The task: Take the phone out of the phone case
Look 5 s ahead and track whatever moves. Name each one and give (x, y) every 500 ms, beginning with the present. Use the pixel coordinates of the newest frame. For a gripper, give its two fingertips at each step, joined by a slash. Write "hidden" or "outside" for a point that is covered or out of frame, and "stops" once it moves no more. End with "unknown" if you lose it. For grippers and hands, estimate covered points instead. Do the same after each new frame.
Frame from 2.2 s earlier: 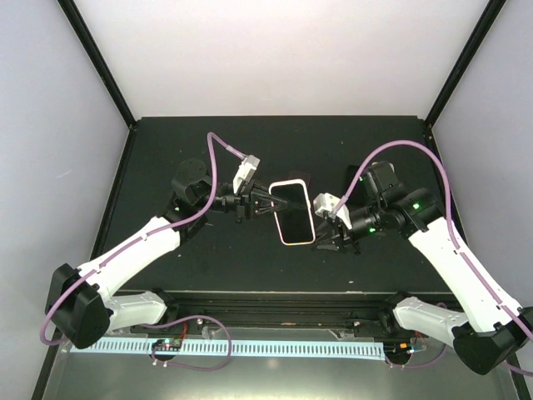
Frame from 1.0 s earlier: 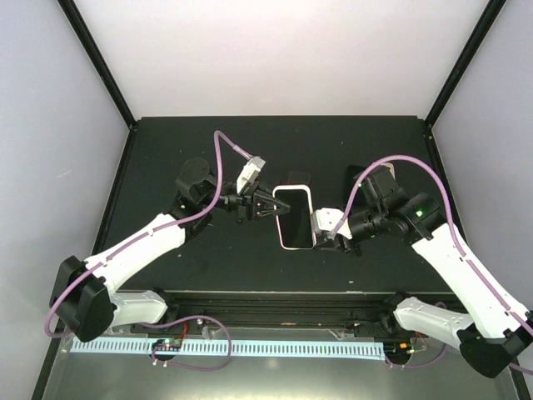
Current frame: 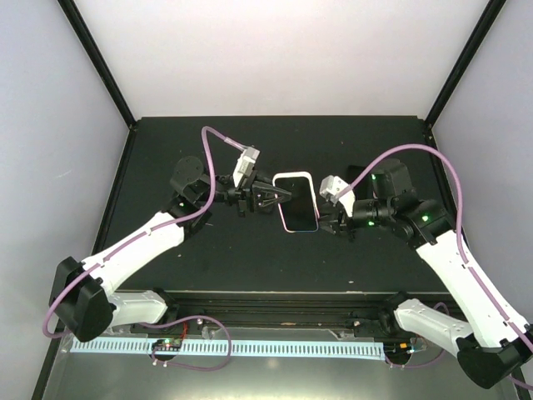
black-screen phone with silver edge: (297, 203) (304, 202) (311, 201) (318, 203) (322, 212) (324, 214) (322, 215) (319, 214) (317, 209) (316, 210) (292, 200)
pink phone case: (297, 202) (304, 202) (311, 201) (319, 203) (323, 212) (325, 214) (323, 215) (320, 214) (319, 208) (319, 209) (326, 203)
left gripper: (292, 194)/(290, 199) (291, 188)/(285, 198) (289, 182)/(281, 197) (297, 191)/(286, 207) (311, 212)/(313, 220) (315, 221)/(321, 226) (314, 223)/(321, 227) (312, 223)/(319, 227) (311, 226)/(319, 230) (309, 225)/(315, 229) (284, 215)/(290, 219)
right gripper: (317, 218)/(319, 226) (320, 218)/(321, 225) (322, 217)/(323, 223) (326, 218)/(326, 224) (330, 221)/(331, 227) (332, 221)/(333, 227) (332, 222)/(333, 228) (329, 219)/(331, 225) (327, 216)/(328, 221) (324, 217)/(325, 222) (330, 216)/(332, 220)

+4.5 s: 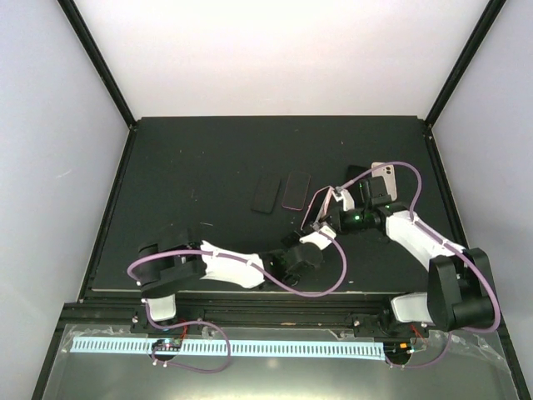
black-screen phone with silver edge: (316, 210) (290, 199) (264, 188) (241, 188) (235, 191) stops
pink phone case: (318, 209) (327, 203) (336, 196) (341, 195) (343, 196) (344, 196) (347, 192) (346, 176) (333, 185) (327, 186) (328, 188)
left gripper: (308, 225)/(315, 229) (282, 214)/(288, 218) (256, 203)/(262, 207) (239, 200)/(243, 204) (235, 201)/(237, 205) (234, 200)/(236, 205) (231, 195)/(238, 202) (235, 174)/(257, 176) (209, 176)/(229, 181) (214, 175)/(232, 181) (217, 177)/(237, 182)
right gripper: (323, 217)/(325, 222) (331, 215)/(332, 220) (338, 214)/(340, 218) (342, 214)/(344, 217) (343, 214)/(345, 217) (344, 214)/(345, 217) (348, 210)/(350, 213) (350, 194)/(351, 198) (337, 199)/(340, 203) (334, 195)/(336, 199) (348, 187)/(347, 200)

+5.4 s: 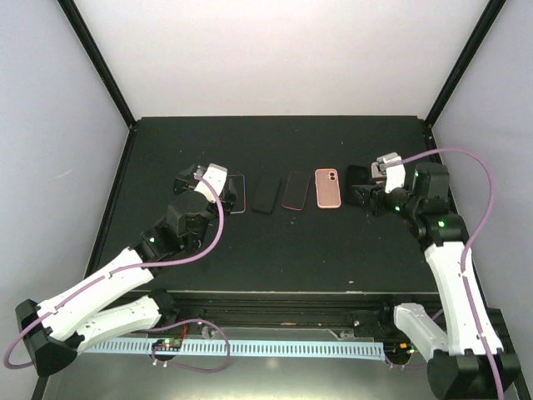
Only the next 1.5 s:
right gripper: (350, 187)/(351, 200) (360, 184)/(360, 200) (370, 180)/(368, 200) (377, 178)/(374, 200)

